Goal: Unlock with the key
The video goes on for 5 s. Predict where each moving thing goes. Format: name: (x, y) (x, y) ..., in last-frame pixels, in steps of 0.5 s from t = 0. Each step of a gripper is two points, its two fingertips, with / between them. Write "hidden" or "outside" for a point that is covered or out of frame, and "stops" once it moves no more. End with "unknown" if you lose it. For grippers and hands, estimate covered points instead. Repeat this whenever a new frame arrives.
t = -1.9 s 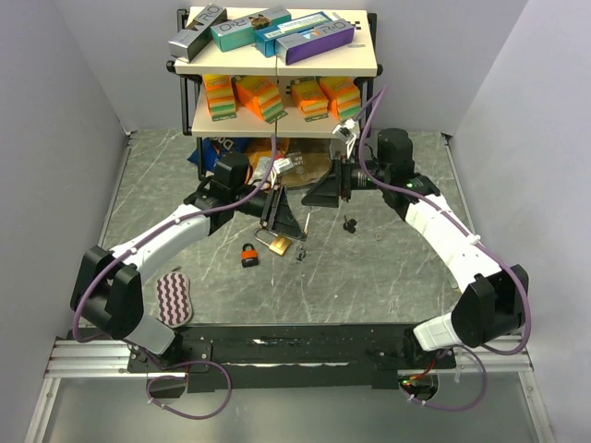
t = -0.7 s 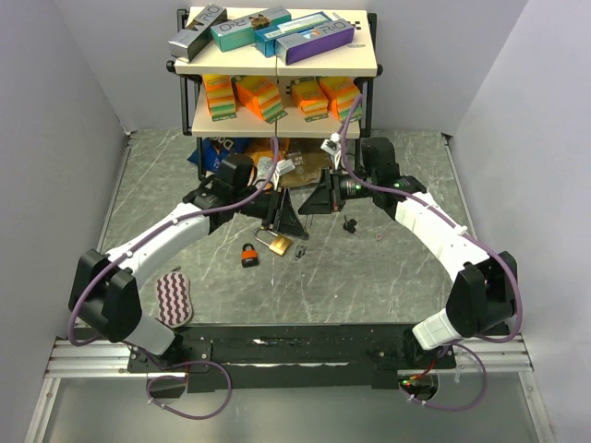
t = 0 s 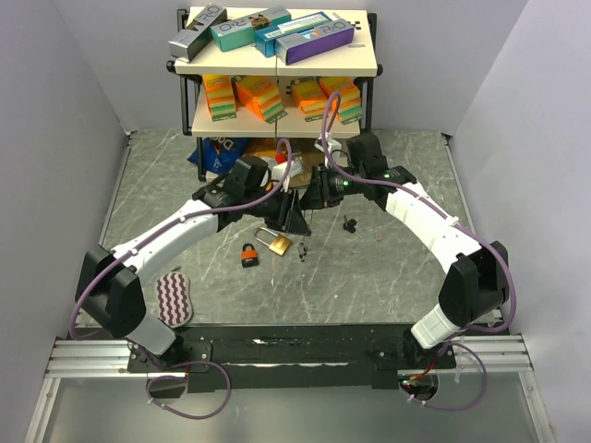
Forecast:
small brass padlock: (307, 223) (289, 224) (197, 213) (162, 233) (166, 227) (168, 221) (169, 219) (169, 219) hidden hidden hidden
small silver keys: (303, 248) (287, 248) (196, 229) (160, 247) (162, 243) (163, 241) (163, 240) (163, 240) hidden hidden hidden
robot's left gripper: (304, 230)/(310, 232) (291, 231)/(296, 231) (199, 218)/(208, 215) (155, 237)/(164, 234) (163, 231)/(171, 229) (165, 228)/(173, 228) (162, 216)/(190, 215) (164, 174)/(196, 167) (192, 203)/(219, 192) (201, 203)/(225, 190) (206, 212)/(228, 197)
robot's right gripper: (297, 207)/(301, 206) (297, 201)/(310, 199) (305, 199)/(322, 197) (308, 198)/(325, 196) (311, 196)/(328, 195) (312, 196)/(329, 194) (315, 199)/(333, 196) (328, 194)/(349, 189) (337, 209)/(356, 205) (335, 221)/(349, 217) (340, 222)/(351, 219)

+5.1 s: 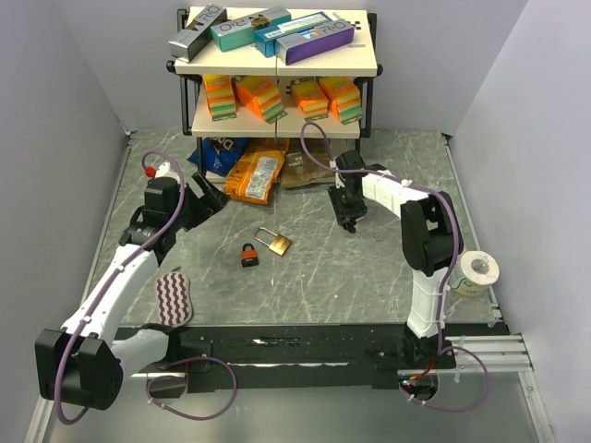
black-headed keys: (349, 224) (351, 227) (348, 226) (347, 226) (337, 218) (328, 209) hidden hidden hidden hidden (304, 198)
robot's left gripper: (206, 212)/(228, 197) (205, 211)/(228, 196) (206, 212)/(228, 197) (208, 211)/(230, 196) (252, 197)/(270, 180) (291, 188)/(301, 175) (307, 203)/(311, 174) (323, 211)/(323, 183) (324, 201)/(324, 199) (325, 189)/(325, 188) (321, 183)/(322, 183)
robot's right gripper: (340, 223)/(351, 220) (342, 225)/(350, 223) (345, 223)/(346, 223) (344, 224)/(344, 224) (339, 215)/(339, 215) (325, 194)/(325, 194) (318, 182)/(318, 182) (310, 190)/(310, 190) (310, 200)/(310, 200) (306, 206)/(321, 196) (314, 187)/(327, 185)

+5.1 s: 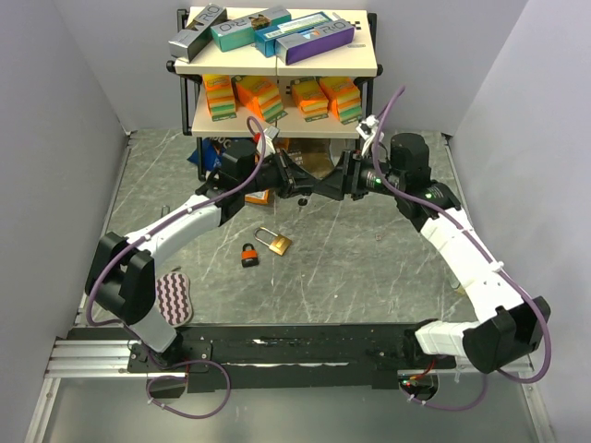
robot's left gripper: (321, 183)/(322, 183) (322, 181)/(322, 181) (325, 176)/(325, 176) (325, 175)/(326, 174) (321, 178)/(328, 170) (306, 177)/(317, 165) (302, 184)/(309, 175) (304, 182)/(308, 176) (305, 179)/(307, 177) (305, 180)/(305, 180) (309, 184)/(309, 184)
robot's right gripper: (312, 188)/(325, 186) (305, 194)/(315, 194) (303, 190)/(308, 191) (303, 189)/(306, 191) (307, 193)/(307, 193) (308, 192)/(308, 192) (309, 191)/(309, 191) (309, 191)/(310, 191) (308, 192)/(309, 192) (310, 189)/(321, 192) (310, 190)/(317, 190)

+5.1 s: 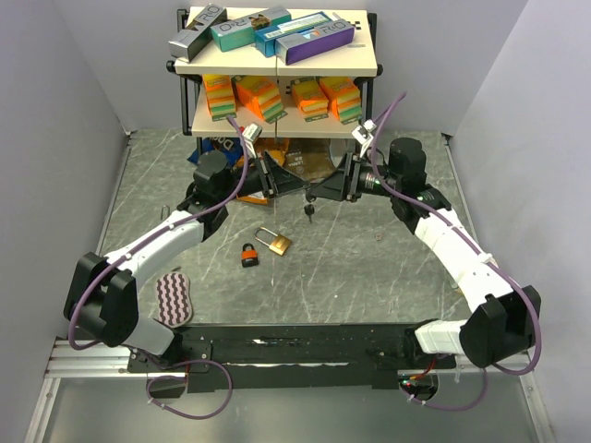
black-headed keys: (309, 203) (308, 198) (313, 201) (318, 203) (325, 205) (328, 206) (329, 207) (327, 209) (309, 216) (301, 225) (300, 227)
orange and black padlock: (249, 256) (249, 256) (249, 256) (249, 256) (249, 256) (249, 256) (259, 240) (279, 209) (284, 209) stops
robot's left gripper: (310, 183)/(310, 183) (310, 182)/(310, 182) (307, 181)/(307, 181) (234, 209)/(255, 196) (226, 261)/(254, 253) (239, 261)/(262, 258) (248, 258)/(261, 256) (280, 215)/(289, 207) (284, 214)/(292, 204) (287, 212)/(295, 202) (288, 211)/(296, 201)
robot's right gripper: (310, 190)/(315, 191) (306, 192)/(309, 192) (306, 195)/(306, 195) (315, 195)/(315, 195) (324, 196)/(324, 196) (327, 198)/(327, 198) (329, 199)/(329, 199) (327, 201)/(327, 201) (307, 211)/(307, 211) (296, 220)/(296, 220) (297, 222)/(297, 222)

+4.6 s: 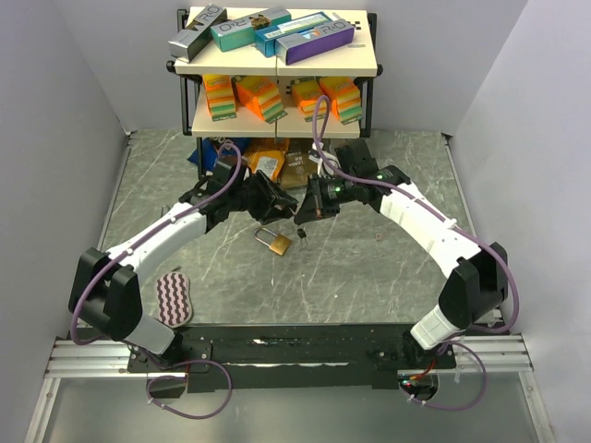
black-headed keys: (300, 226) (300, 227) (301, 229) (302, 228) (303, 227) (305, 224) (307, 218) (307, 213) (306, 206) (305, 201) (304, 196)
orange and black padlock: (286, 208) (287, 207) (287, 207) (288, 207) (289, 206) (292, 203) (292, 198) (292, 193) (292, 188) (292, 185) (293, 182)
robot's left gripper: (288, 212)/(295, 201) (289, 211)/(296, 200) (289, 211)/(296, 200) (289, 211)/(297, 201) (292, 211)/(300, 200) (294, 209)/(302, 199) (295, 202)/(303, 191) (295, 198)/(303, 187) (294, 193)/(303, 182) (293, 190)/(302, 180) (295, 186)/(304, 176)
robot's right gripper: (296, 221)/(296, 221) (297, 222)/(297, 222) (298, 224)/(298, 224) (300, 223)/(300, 223) (301, 221)/(301, 221) (303, 219)/(303, 219) (305, 211)/(305, 211) (305, 206)/(305, 206) (304, 201)/(304, 201) (303, 198)/(303, 198) (302, 190)/(302, 190)

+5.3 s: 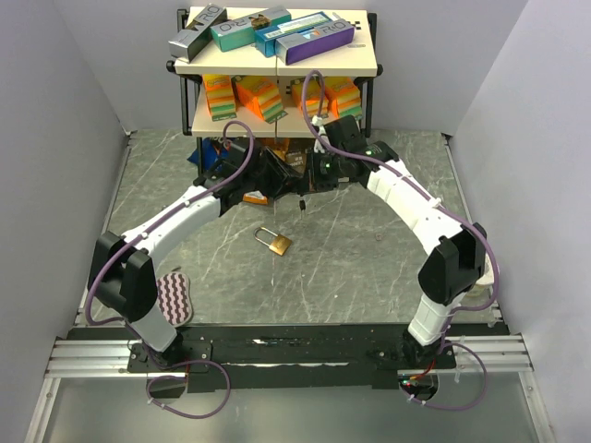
black-headed keys: (303, 197) (302, 194) (305, 189) (306, 186) (299, 213) (292, 238) (288, 238) (289, 235) (287, 232) (285, 234) (269, 254)
orange and black padlock: (292, 183) (293, 179) (297, 174) (300, 166) (294, 188) (300, 206) (301, 209) (299, 208) (297, 206) (295, 208) hidden
robot's left gripper: (295, 188)/(303, 178) (298, 185)/(306, 175) (302, 180)/(309, 170) (303, 171)/(310, 162) (296, 193)/(303, 186) (298, 220)/(301, 219) (299, 223)/(300, 223) (297, 219)/(300, 219) (288, 212)/(299, 214) (283, 215)/(296, 217) (265, 235)/(279, 236)
robot's right gripper: (301, 191)/(301, 191) (303, 187)/(303, 187) (305, 182)/(305, 182) (306, 175)/(306, 175) (324, 154)/(341, 157) (312, 160)/(318, 156) (292, 189)/(293, 185) (293, 197)/(294, 196) (290, 193)/(290, 193) (288, 196)/(291, 196) (283, 199)/(299, 198)

